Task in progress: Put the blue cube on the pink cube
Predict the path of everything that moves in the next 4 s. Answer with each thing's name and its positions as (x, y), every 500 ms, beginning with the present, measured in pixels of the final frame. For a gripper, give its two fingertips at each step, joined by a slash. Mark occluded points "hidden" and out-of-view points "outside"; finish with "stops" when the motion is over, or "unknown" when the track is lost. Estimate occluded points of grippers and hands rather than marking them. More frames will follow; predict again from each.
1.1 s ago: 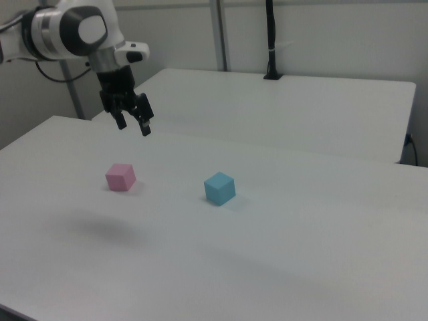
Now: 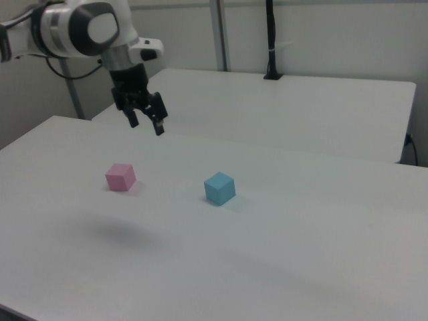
blue cube: (220, 189) (220, 189) (220, 189) (213, 188) (175, 176) (137, 164) (113, 157) stops
gripper: (161, 133)/(138, 126) (205, 160)/(184, 149) (228, 185)/(208, 175) (230, 189)/(217, 183) (178, 162)/(167, 158) (130, 155)/(119, 151) (125, 154)/(107, 149) (126, 138)/(106, 132) (139, 126)/(116, 121)

